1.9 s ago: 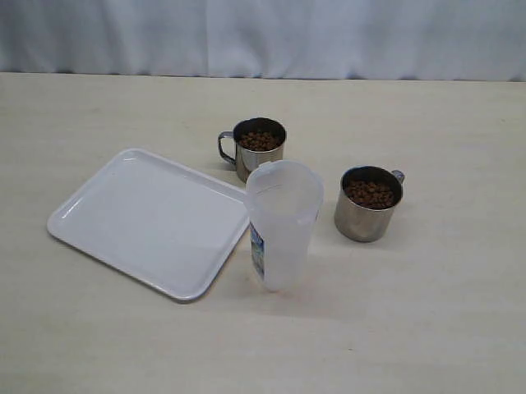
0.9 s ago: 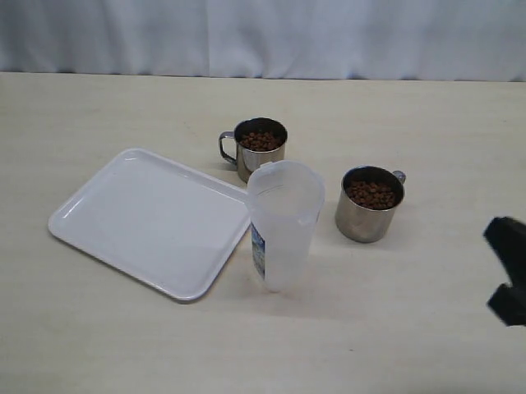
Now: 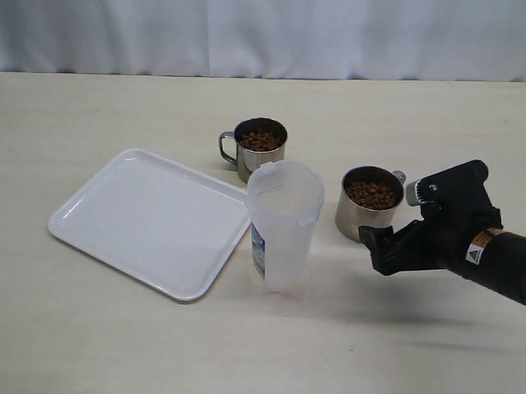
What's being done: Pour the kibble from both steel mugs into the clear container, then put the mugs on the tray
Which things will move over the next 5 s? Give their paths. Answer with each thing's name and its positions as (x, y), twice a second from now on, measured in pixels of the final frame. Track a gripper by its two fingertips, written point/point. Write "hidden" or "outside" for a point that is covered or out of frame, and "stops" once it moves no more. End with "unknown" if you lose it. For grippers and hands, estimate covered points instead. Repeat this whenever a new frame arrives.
steel mug: (369, 204) (369, 204) (367, 202) (370, 199) (376, 198) (402, 168) (397, 158) (389, 158) (385, 148) (381, 136) (365, 128)
robot's right gripper: (372, 232)/(417, 215) (348, 219)/(386, 199) (340, 208)/(376, 190) (345, 202)/(378, 186) (350, 199)/(384, 185) (371, 171)/(410, 152) (376, 163)/(421, 137) (362, 163)/(406, 136) (370, 176)/(411, 145) (356, 172)/(395, 134) (337, 151)/(369, 100)

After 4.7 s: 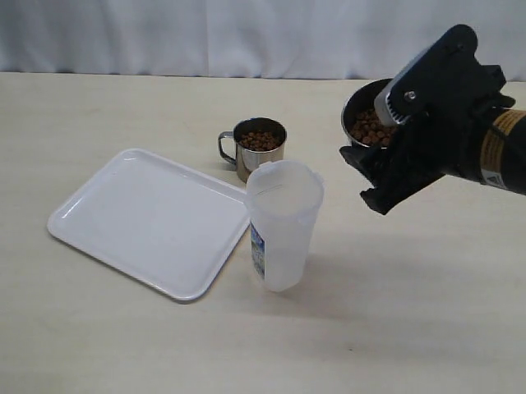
steel mug: (379, 130) (356, 126) (337, 122) (334, 119) (333, 119) (334, 118) (334, 119) (328, 127) (324, 125) (321, 120) (317, 118)
robot's right gripper: (354, 144)/(393, 104) (327, 148)/(355, 94) (314, 146)/(338, 90) (317, 146)/(332, 86) (316, 146)/(329, 85) (319, 145)/(327, 83) (321, 144)/(325, 83) (314, 160)/(311, 101) (317, 154)/(313, 95) (315, 147)/(307, 87) (311, 142)/(299, 85)

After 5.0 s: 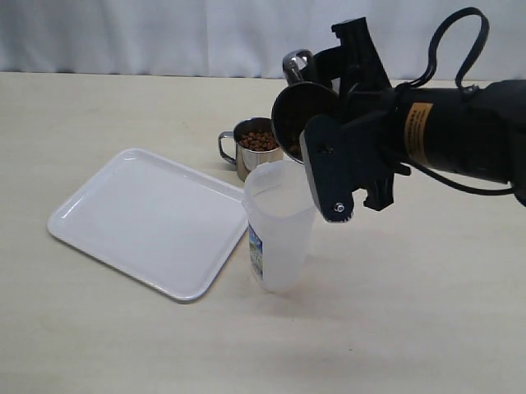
steel mug: (316, 117) (315, 117) (315, 114) (314, 114) (310, 114) (304, 111) (298, 104) (295, 93) stops
robot's right gripper: (311, 142)/(299, 85) (311, 143)/(297, 86) (311, 138)/(295, 82) (311, 138)/(293, 83) (309, 140)/(286, 87) (308, 131)/(283, 79) (300, 134)/(275, 84) (297, 116)/(269, 67) (298, 115)/(268, 68) stops

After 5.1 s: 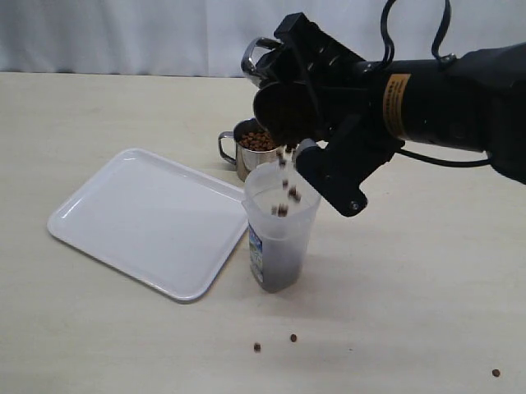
steel mug: (294, 90) (293, 89) (293, 89) (289, 89) (285, 90) (281, 93) (279, 92) (273, 90) (276, 98) (276, 95) (283, 88)
robot's right gripper: (300, 112)/(266, 71) (301, 110)/(264, 74) (301, 110)/(263, 74) (298, 111)/(257, 79) (297, 110)/(254, 84) (288, 114)/(244, 91) (289, 113)/(244, 91) (278, 111)/(229, 95) (296, 114)/(245, 104) (293, 108)/(239, 99) (297, 101)/(240, 92)

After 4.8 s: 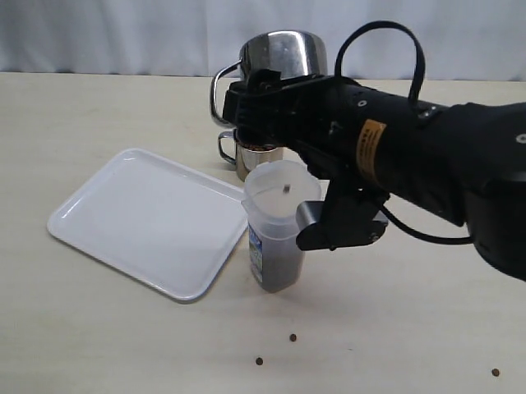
steel mug: (279, 89) (289, 87) (357, 93) (404, 117) (370, 176) (345, 197) stops
robot's right gripper: (297, 103)/(241, 93) (296, 110)/(250, 75) (337, 52)/outside (372, 129)/(399, 101) (347, 187)/(368, 162) (324, 211)/(345, 182) (337, 197)/(366, 163) outside outside outside outside

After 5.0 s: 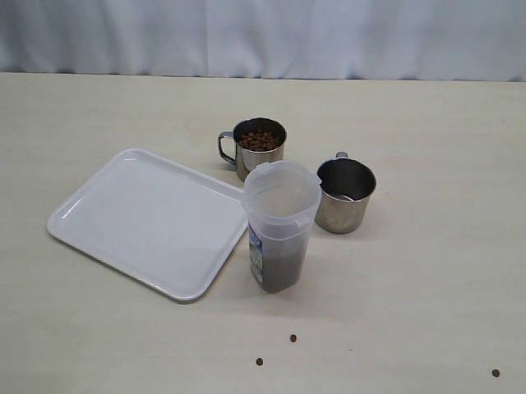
robot's left gripper: outside outside outside outside outside (69, 198)/(69, 198) (146, 151)/(169, 184) (210, 143)/(227, 177) (219, 148)/(234, 179) (223, 154)/(233, 188) (229, 132)/(244, 164)

